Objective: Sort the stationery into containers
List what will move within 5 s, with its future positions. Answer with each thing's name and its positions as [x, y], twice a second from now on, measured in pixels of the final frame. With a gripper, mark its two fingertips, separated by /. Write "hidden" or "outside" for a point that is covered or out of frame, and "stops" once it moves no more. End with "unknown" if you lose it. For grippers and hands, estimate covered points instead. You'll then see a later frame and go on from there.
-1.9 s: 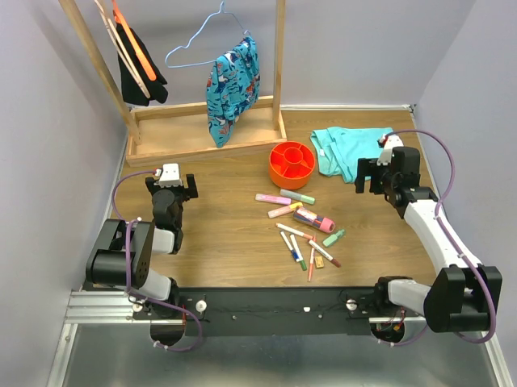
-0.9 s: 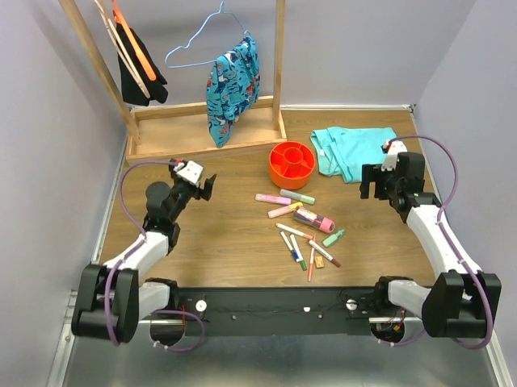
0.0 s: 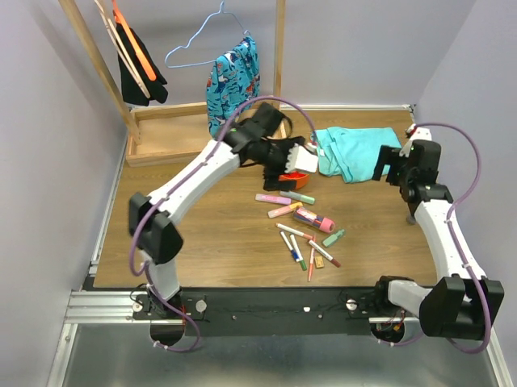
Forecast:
pink-capped tube of pens: [314, 219] [314, 219] [314, 219] [314, 219] [314, 219] [314, 219] [315, 217] [318, 172] [307, 133] [300, 131] [300, 139]
robot's left gripper: [295, 165]/[289, 191] [316, 177]/[309, 202] [321, 208]/[308, 223] [325, 211]/[317, 226] [323, 214]/[316, 229] [322, 217]/[317, 230] [323, 217]/[321, 226] [341, 175]/[341, 187] [310, 116]/[315, 126] [304, 116]/[308, 125] [305, 128]/[310, 136]
robot's right gripper: [376, 168]/[404, 173] [386, 161]/[412, 171] [398, 163]/[422, 176] [396, 165]/[421, 178] [395, 167]/[420, 180] [394, 169]/[418, 182] [392, 172]/[417, 184] [395, 159]/[420, 169] [396, 148]/[420, 157] [395, 151]/[420, 160] [395, 152]/[421, 161]

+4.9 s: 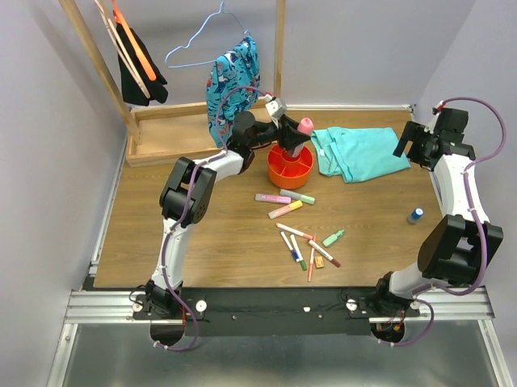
pink-capped tube of pens: [300, 138] [301, 143] [297, 150] [292, 161] [292, 161] [292, 160] hidden [292, 159] [294, 158] hidden [293, 159]
yellow-capped highlighter: [285, 210] [285, 210] [285, 210] [286, 210] [286, 210] [286, 210] [286, 210] [286, 210] [288, 211] [302, 184] [297, 139]
robot's left gripper: [305, 128]/[310, 135] [306, 134]/[310, 141] [302, 139]/[306, 147] [297, 133]/[301, 148] [279, 187]/[278, 201] [291, 201]/[292, 214] [297, 198]/[298, 209] [296, 205]/[297, 213] [303, 211]/[304, 215] [317, 189]/[317, 193] [307, 114]/[309, 117]
robot's right gripper: [396, 152]/[421, 161] [395, 154]/[420, 162] [391, 155]/[416, 163] [388, 156]/[413, 163] [385, 158]/[411, 164] [384, 161]/[409, 167] [384, 161]/[408, 167] [382, 164]/[407, 170] [382, 167]/[405, 173] [383, 166]/[406, 172] [387, 156]/[410, 161]

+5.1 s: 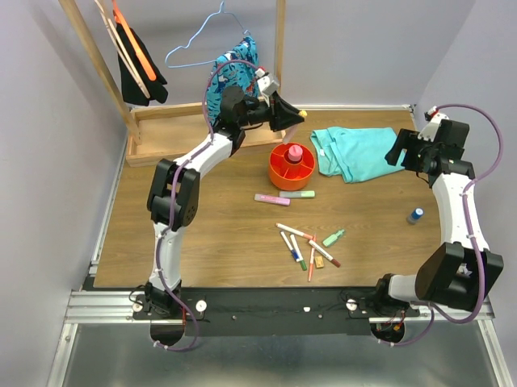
yellow-capped highlighter: [294, 127] [295, 131] [288, 139] [288, 147] stops
pink highlighter: [272, 199] [272, 199] [272, 199] [272, 199] [272, 199] [272, 199] [272, 199] [273, 197] [270, 208] [285, 146] [295, 128]
robot's left gripper: [303, 113]/[304, 117] [300, 117]/[302, 120] [292, 125]/[293, 127] [289, 134]/[291, 139] [278, 132]/[280, 141] [280, 201]/[280, 211] [283, 198]/[282, 209] [284, 200]/[283, 210] [282, 209]/[281, 214] [298, 141]/[299, 145] [302, 117]/[303, 120]
robot's right gripper: [387, 156]/[410, 161] [388, 158]/[411, 164] [388, 159]/[411, 165] [386, 163]/[409, 169] [383, 168]/[406, 174] [379, 170]/[401, 171] [374, 176]/[395, 177] [373, 178]/[394, 179] [373, 177]/[395, 178] [376, 171]/[396, 172] [378, 167]/[399, 169]

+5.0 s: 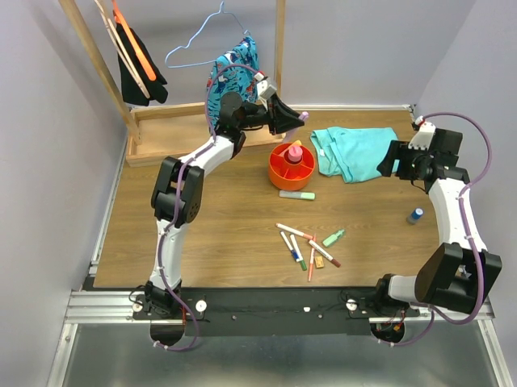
pink highlighter: [295, 128] [291, 133] [289, 142] [287, 145] hidden hidden [284, 143] stops
green highlighter: [297, 195] [297, 195] [297, 195] [297, 195] [297, 195] [297, 195] [297, 195] [297, 195] [298, 201] [302, 183] [297, 129]
robot's left gripper: [302, 117]/[303, 120] [297, 122]/[298, 124] [295, 132]/[296, 135] [289, 132]/[292, 138] [299, 118]/[301, 129] [320, 180]/[316, 195] [314, 189]/[311, 203] [311, 194]/[308, 207] [309, 200]/[308, 205] [335, 193]/[335, 198] [306, 105]/[307, 109]

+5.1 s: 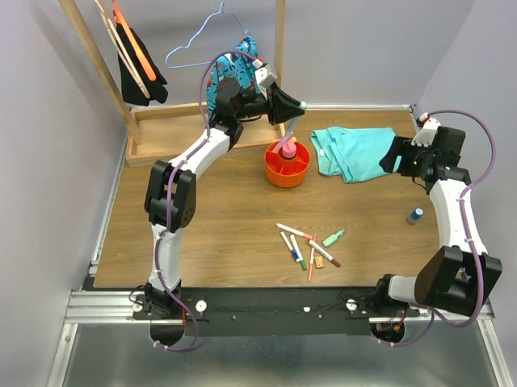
green highlighter: [296, 119] [288, 126] [284, 133] [282, 143] stops
robot's left gripper: [303, 105]/[304, 109] [293, 113]/[294, 116] [289, 120]/[290, 123] [285, 135]/[287, 138] [286, 129]/[288, 135] [285, 133]/[287, 145] [300, 217]/[297, 229] [332, 240]/[324, 251] [332, 255]/[324, 264] [337, 255]/[331, 263] [337, 262]/[335, 265]
robot's right gripper: [381, 162]/[402, 164] [382, 167]/[403, 170] [379, 172]/[400, 175] [379, 169]/[399, 171] [378, 168]/[397, 171] [377, 173]/[398, 175] [375, 186]/[395, 186] [380, 182]/[401, 183] [384, 178]/[407, 181] stops

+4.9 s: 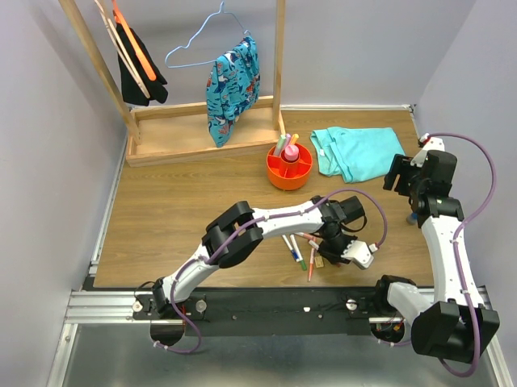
brown-capped white marker: [325, 253] [330, 239] [309, 173] [292, 138] [284, 148] [280, 153] [275, 161] [273, 165] hidden [273, 165] [273, 165]
robot's left gripper: [336, 262]/[334, 265] [343, 246]/[342, 247] [328, 133]/[328, 134] [295, 123]/[295, 124] [292, 137]/[292, 137] [286, 136]/[287, 136] [276, 145]/[277, 147] [277, 134]/[277, 141] [309, 196]/[308, 206] [303, 222]/[301, 233] [308, 233]/[306, 241]
robot's right gripper: [386, 177]/[410, 181] [389, 172]/[413, 177] [386, 166]/[409, 170] [387, 164]/[409, 167] [386, 166]/[408, 168] [385, 169]/[406, 170] [385, 168]/[406, 169] [385, 173]/[406, 174] [380, 169]/[401, 168] [383, 167]/[405, 165] [384, 169]/[407, 168]

